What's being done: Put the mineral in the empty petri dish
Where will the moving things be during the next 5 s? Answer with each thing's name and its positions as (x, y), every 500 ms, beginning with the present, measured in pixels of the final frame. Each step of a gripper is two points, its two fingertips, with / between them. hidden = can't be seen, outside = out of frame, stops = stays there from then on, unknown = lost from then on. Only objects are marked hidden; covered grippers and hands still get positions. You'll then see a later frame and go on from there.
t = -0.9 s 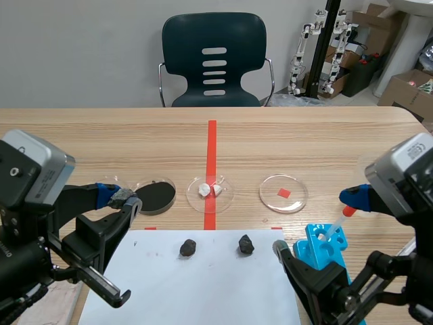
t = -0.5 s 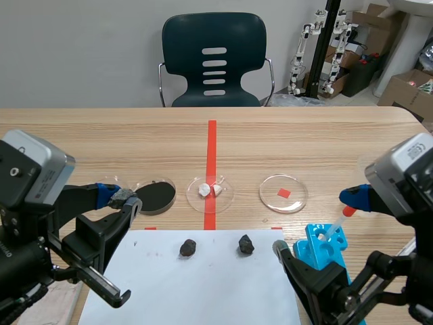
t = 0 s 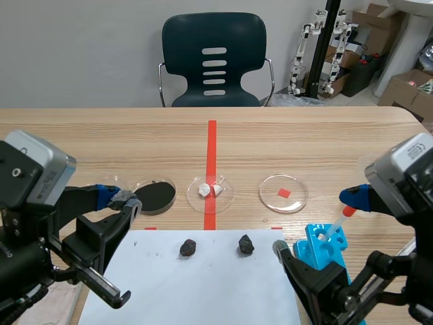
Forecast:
grey mineral: (122, 200) (118, 219) (97, 202) hidden hidden hidden hidden hidden hidden (101, 189) (101, 189)
robot's left gripper: (117, 195)/(129, 202) (114, 214)/(125, 220) (89, 200)/(102, 202) (100, 186)/(110, 187) (96, 173)/(106, 172) (97, 178)/(106, 177) (95, 184)/(105, 183) (94, 189)/(104, 188) (91, 188)/(108, 187) (80, 183)/(117, 180) (74, 178)/(123, 173)

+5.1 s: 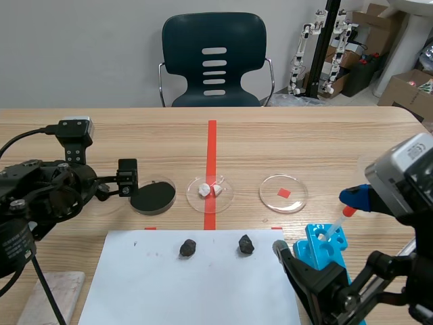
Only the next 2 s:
robot's left gripper: (75, 175)/(124, 171) (78, 161)/(127, 158) stops

